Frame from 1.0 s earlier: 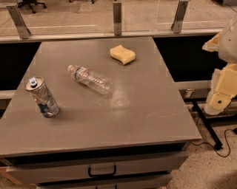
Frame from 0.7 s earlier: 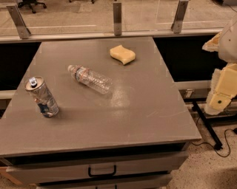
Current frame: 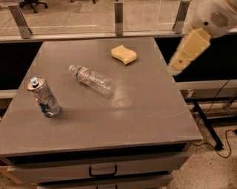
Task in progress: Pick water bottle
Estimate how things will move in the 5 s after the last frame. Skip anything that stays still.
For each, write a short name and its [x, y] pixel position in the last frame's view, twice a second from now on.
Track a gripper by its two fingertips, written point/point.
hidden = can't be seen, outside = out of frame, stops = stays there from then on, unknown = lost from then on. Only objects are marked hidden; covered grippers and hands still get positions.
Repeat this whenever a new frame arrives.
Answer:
clear plastic water bottle: [93, 79] [92, 79] [91, 79] [91, 79] [91, 79] [91, 79] [91, 79] [90, 77] [89, 75] [90, 74] [91, 74]
robot gripper: [172, 72]/[185, 29] [147, 60]/[168, 22] [128, 63]/[151, 28] [112, 74]/[136, 42] [98, 81]/[122, 50] [84, 88]/[109, 57] [78, 86]/[106, 59] [77, 90]/[104, 64] [76, 92]/[102, 66] [82, 85]/[96, 71] [85, 82]/[94, 72]

